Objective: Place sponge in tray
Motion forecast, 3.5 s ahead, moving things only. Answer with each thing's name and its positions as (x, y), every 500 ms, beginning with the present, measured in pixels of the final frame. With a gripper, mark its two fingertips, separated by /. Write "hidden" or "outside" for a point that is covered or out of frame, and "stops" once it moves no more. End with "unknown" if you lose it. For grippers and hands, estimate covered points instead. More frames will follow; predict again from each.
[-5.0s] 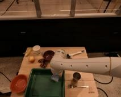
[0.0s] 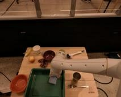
blue sponge: (53, 80) (54, 80) (55, 80) (56, 81) stops
robot's right gripper: (58, 78)/(50, 77) (58, 78)/(50, 77) (60, 78)/(49, 77) (61, 78)/(47, 76) stops

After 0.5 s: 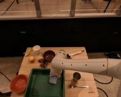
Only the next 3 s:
blue sponge: (54, 80) (55, 80) (56, 81) stops
robot's right gripper: (58, 78)/(50, 77) (60, 78)/(49, 77) (61, 78)/(47, 76) stops

